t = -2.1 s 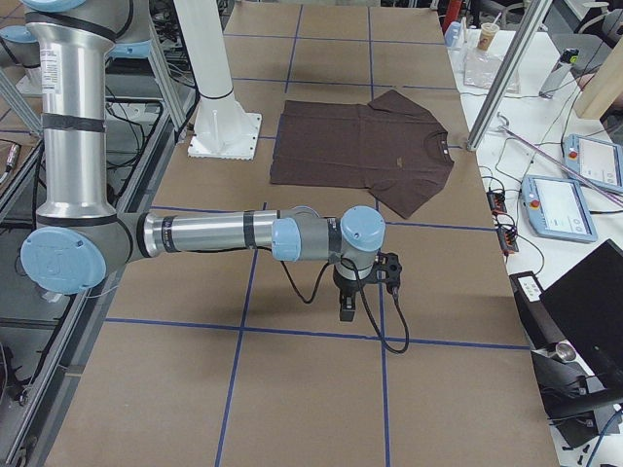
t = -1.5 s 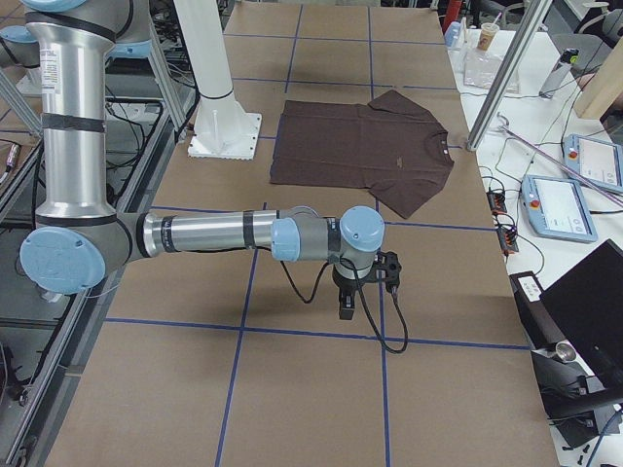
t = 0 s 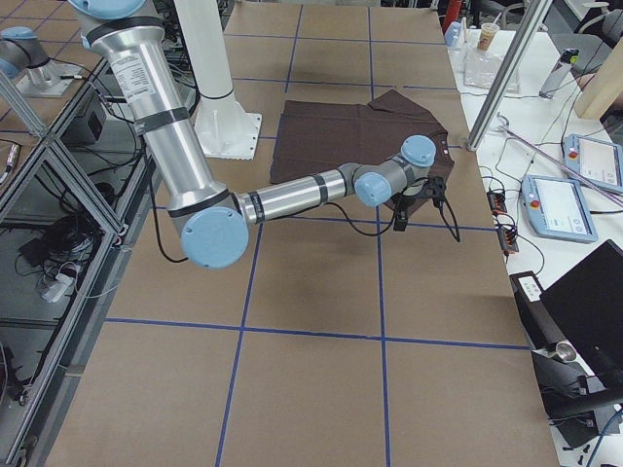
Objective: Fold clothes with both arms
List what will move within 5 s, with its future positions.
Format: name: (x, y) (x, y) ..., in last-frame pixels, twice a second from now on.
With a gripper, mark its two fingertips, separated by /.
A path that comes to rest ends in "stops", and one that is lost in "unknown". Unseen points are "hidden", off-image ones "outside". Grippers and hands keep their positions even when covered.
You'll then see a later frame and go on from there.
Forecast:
robot's left gripper: outside outside outside outside outside outside outside outside outside/(363, 4) (373, 45)/(373, 50) (385, 73)/(386, 81)
robot's right gripper: (406, 200)/(404, 222) (407, 199)/(403, 219) (406, 205)/(403, 219) (407, 209)/(404, 221) (406, 213)/(406, 217) (409, 187)/(409, 188) (408, 165)/(408, 166) (404, 157)/(403, 158) (396, 137)/(392, 154) (383, 144)/(377, 165) (371, 151)/(366, 173)

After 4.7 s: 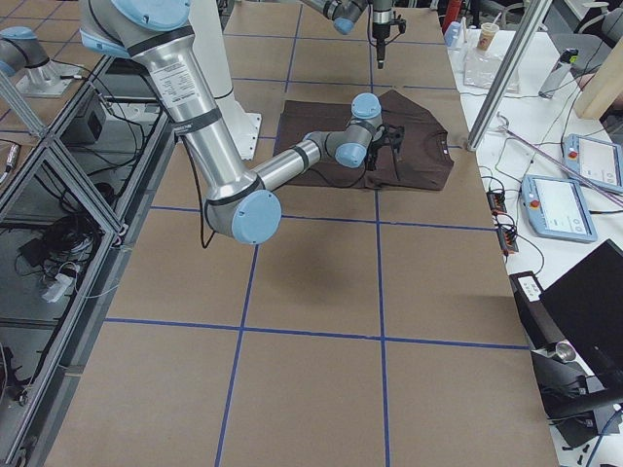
robot's left gripper: (376, 59)/(377, 66) (388, 78)/(389, 85) (389, 86)/(390, 94) (390, 88)/(391, 94) (391, 92)/(391, 92) (397, 92)/(397, 92) (393, 105)/(393, 105) (399, 109)/(399, 109) (396, 110)/(397, 112) (369, 93)/(371, 97) (331, 87)/(332, 89)
robot's right gripper: (380, 146)/(374, 167) (369, 151)/(364, 173) (368, 151)/(363, 173) (369, 150)/(363, 172) (369, 151)/(363, 173) (369, 151)/(363, 173) (369, 153)/(363, 174) (368, 155)/(363, 177) (368, 155)/(362, 177) (358, 148)/(350, 169) (310, 146)/(299, 164)

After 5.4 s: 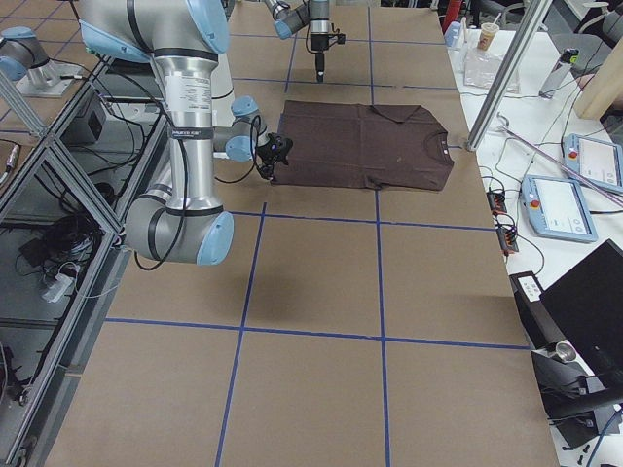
robot's left gripper: (319, 82)/(320, 83) (316, 83)/(317, 85) (316, 83)/(317, 84) (315, 83)/(316, 84) (313, 83)/(316, 85) (303, 94)/(307, 99) (294, 95)/(299, 102) (290, 99)/(294, 105) (289, 99)/(293, 105) stops
robot's right gripper: (287, 163)/(276, 179) (282, 172)/(271, 185) (278, 175)/(268, 185) (275, 179)/(270, 185) (272, 181)/(271, 181) (270, 176)/(270, 176) stops

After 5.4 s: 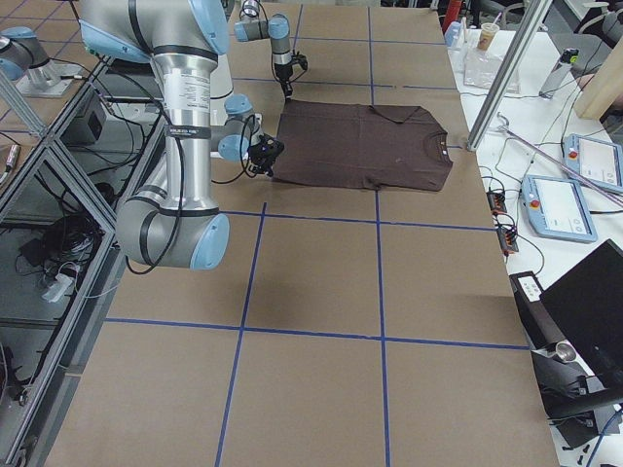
dark brown T-shirt: (361, 146) (356, 144) (352, 142) (356, 141) (370, 140) (377, 140) (381, 139) stops
robot's left gripper: (287, 103)/(287, 103) (278, 97)/(278, 97) (268, 87)/(268, 87) (304, 91)/(304, 92) (354, 93)/(354, 93) (390, 89)/(390, 89) (399, 94)/(399, 94) (402, 91)/(402, 91) (402, 90)/(403, 90) (399, 86)/(401, 92) (397, 86)/(400, 91)
robot's right gripper: (270, 175)/(270, 176) (266, 173)/(266, 173) (264, 161)/(263, 161) (307, 154)/(307, 155) (366, 160)/(366, 160) (398, 165)/(398, 165) (411, 173)/(411, 173) (418, 169)/(418, 169) (417, 170)/(417, 170) (417, 156)/(409, 167) (379, 159)/(367, 172)

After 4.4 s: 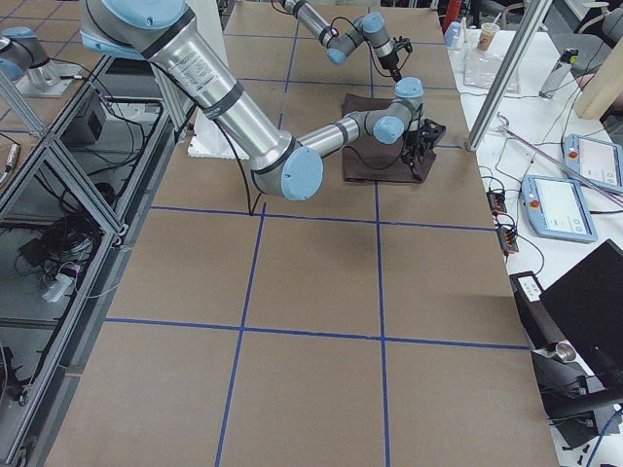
dark brown T-shirt: (386, 139) (386, 139) (386, 139) (386, 139) (386, 139) (373, 145) (340, 154) (311, 160) (309, 160) stops
robot's left gripper: (399, 87)/(402, 92) (397, 86)/(400, 91) (398, 84)/(401, 90) (399, 84)/(402, 89) (399, 84)/(402, 89) (399, 84)/(402, 89) (396, 82)/(398, 86) (375, 79)/(376, 80) (353, 80)/(355, 83) (337, 92)/(341, 99) (326, 103)/(328, 110)
robot's right gripper: (420, 160)/(413, 168) (386, 158)/(374, 171) (362, 166)/(350, 179) (355, 170)/(343, 183) (350, 176)/(345, 182) (343, 173)/(342, 173) (286, 153)/(286, 154) (237, 150)/(235, 152) (252, 148)/(241, 160) (295, 150)/(278, 167) (303, 156)/(286, 172)

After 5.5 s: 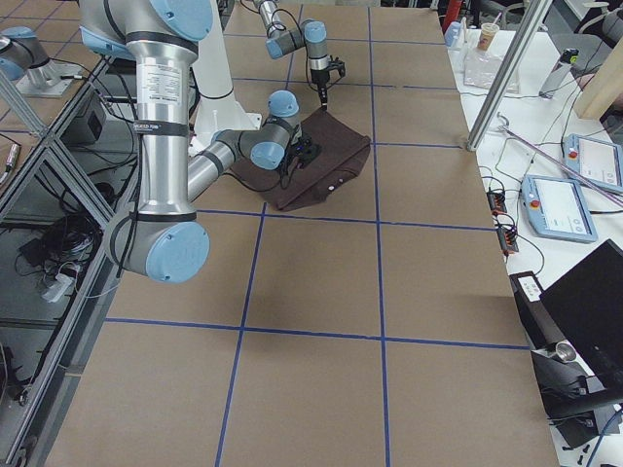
dark brown T-shirt: (306, 160) (306, 158) (307, 156) (309, 155) (344, 144) (358, 141) stops
robot's left gripper: (323, 108)/(324, 112) (322, 109)/(322, 109) (322, 108)/(322, 108) (342, 97)/(342, 97) (390, 97)/(390, 97) (410, 94)/(413, 98) (390, 79)/(392, 82) (386, 77)/(387, 79) stops
robot's right gripper: (304, 157)/(286, 173) (304, 157)/(286, 173) (304, 156)/(286, 172) (306, 155)/(288, 171) (308, 154)/(290, 171) (314, 145)/(297, 162) (320, 127)/(304, 144) (309, 129)/(301, 146) (296, 141)/(297, 157) (291, 148)/(294, 163) (292, 155)/(296, 169)

